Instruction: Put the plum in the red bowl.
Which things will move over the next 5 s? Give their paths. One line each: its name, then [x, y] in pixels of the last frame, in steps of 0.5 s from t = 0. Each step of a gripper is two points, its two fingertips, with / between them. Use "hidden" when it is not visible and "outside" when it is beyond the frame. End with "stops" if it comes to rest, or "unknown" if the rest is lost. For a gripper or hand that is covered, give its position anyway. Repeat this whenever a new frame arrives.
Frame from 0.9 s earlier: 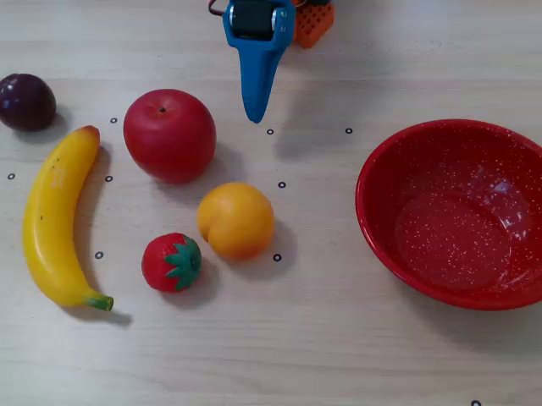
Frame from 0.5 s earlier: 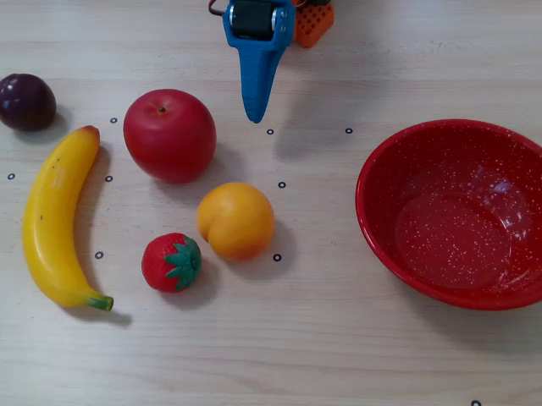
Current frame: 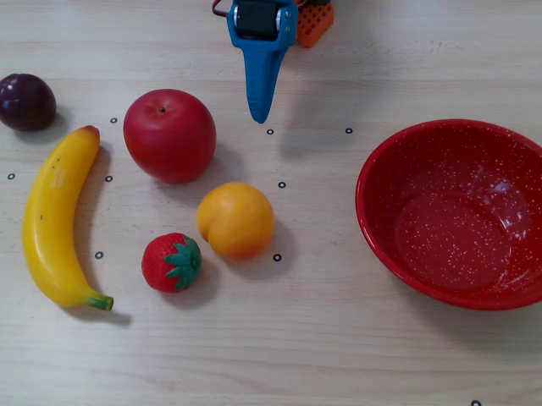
blue robot gripper: [260, 122]/[261, 117] [260, 120]/[261, 114] [157, 83]/[163, 78] [54, 55]/[64, 52] [0, 61]/[3, 58] [2, 103]/[11, 59] [23, 119]/[30, 76] [36, 131]/[42, 88] [29, 135]/[37, 89] [21, 139]/[29, 89] [26, 144]/[32, 91]

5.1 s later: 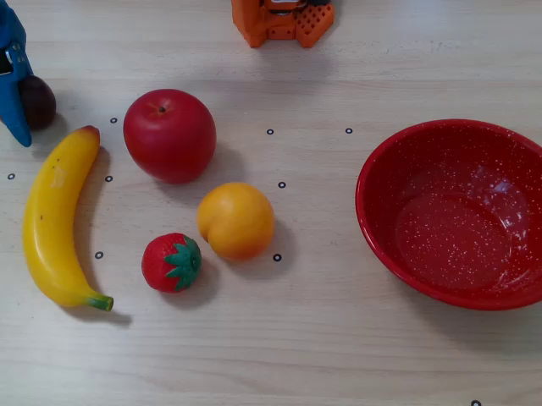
dark purple plum: [26, 103] [26, 103] [23, 102] [8, 78] [150, 84] [397, 109] [435, 201] [463, 240] [489, 233] [487, 231] [487, 240]
blue robot gripper: [27, 145]/[32, 91] [26, 144]/[31, 90] [21, 140]/[26, 89] [6, 116]/[7, 57] [163, 124]/[140, 67] [434, 155]/[373, 106] [471, 225]/[404, 170] [442, 175]/[392, 136] [331, 66]/[330, 61] [244, 48]/[246, 46] [256, 103]/[257, 99]

